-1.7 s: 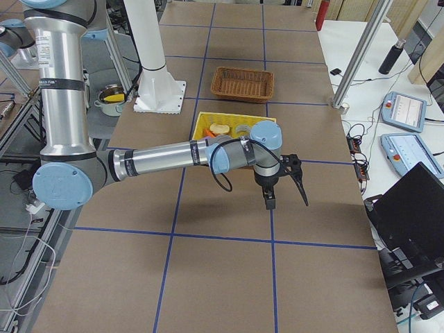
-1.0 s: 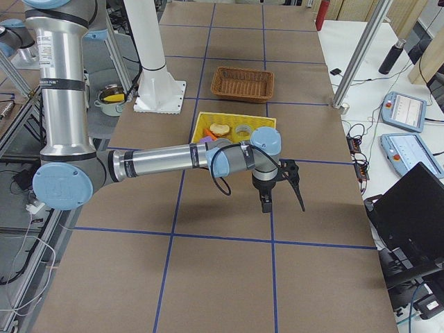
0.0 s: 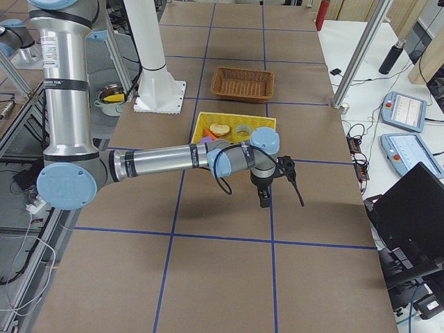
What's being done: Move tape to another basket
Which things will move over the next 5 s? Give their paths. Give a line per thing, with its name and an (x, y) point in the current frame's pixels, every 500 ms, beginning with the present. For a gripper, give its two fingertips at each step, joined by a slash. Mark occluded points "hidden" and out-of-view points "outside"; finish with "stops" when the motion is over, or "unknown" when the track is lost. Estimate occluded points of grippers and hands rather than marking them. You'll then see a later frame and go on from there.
yellow tape roll: (243, 132) hidden hidden hidden hidden (245, 129) (249, 121) (253, 114) (252, 100) (247, 78) (242, 57)
robot's left gripper: outside/(261, 5) (262, 0)/(259, 6) (261, 1)/(259, 7) (260, 1)/(258, 7) (259, 1)/(257, 7) (259, 1)/(257, 7) (259, 1)/(257, 7) (261, 2)/(259, 7) (261, 14)/(261, 16) (256, 30)/(259, 27) (245, 38)/(249, 31)
robot's right gripper: (258, 184)/(263, 205) (257, 169)/(262, 189) (256, 144)/(259, 162) (246, 126)/(249, 141) (239, 130)/(242, 144) (239, 133)/(242, 144) (243, 135)/(244, 139) (249, 123)/(249, 127) (250, 100)/(250, 104) (242, 81)/(242, 85) (240, 66)/(239, 71)

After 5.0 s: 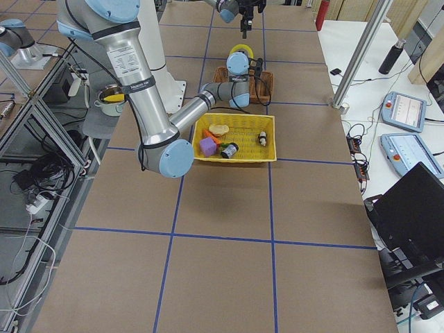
yellow tape roll: (241, 56) (240, 51) (238, 46) (235, 46) (232, 46) (230, 47) (236, 55) (241, 63) (240, 66) (240, 69) (240, 72)
robot's left gripper: (245, 38)/(249, 30) (237, 40)/(243, 27) (231, 43)/(236, 27) (230, 42)/(235, 26) (229, 42)/(233, 30) (231, 40)/(232, 36) (235, 47)/(236, 43) (243, 61)/(244, 60) (244, 67)/(245, 67) (243, 70)/(244, 71) (242, 74)/(244, 74)
robot's right gripper: (240, 66)/(239, 70) (239, 60)/(238, 64) (235, 54)/(233, 57) (229, 54)/(227, 57) (226, 53)/(225, 57) (229, 50)/(225, 58) (237, 56)/(229, 72) (245, 85)/(241, 103) (258, 118)/(259, 138) (265, 154)/(269, 175) (265, 180)/(271, 200)

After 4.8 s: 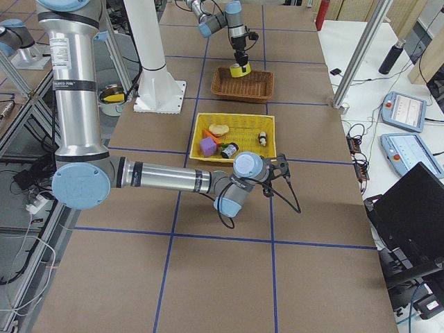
yellow tape roll: (240, 70) (239, 74) (239, 77) (238, 80) stops
robot's left gripper: (243, 72)/(244, 72) (242, 76)/(244, 77) (242, 82)/(244, 83) (241, 86)/(243, 87) (238, 78)/(245, 83) (243, 43)/(246, 48) (258, 12)/(255, 20) outside/(261, 7) (263, 1)/(259, 7) stops
robot's right gripper: (265, 170)/(271, 190) (264, 183)/(271, 204) (261, 186)/(268, 207) (260, 187)/(266, 208) (260, 187)/(266, 208) (261, 186)/(266, 207) (264, 185)/(268, 207) (267, 197)/(274, 218) (261, 206)/(271, 227) (257, 203)/(267, 224) (253, 203)/(263, 225)

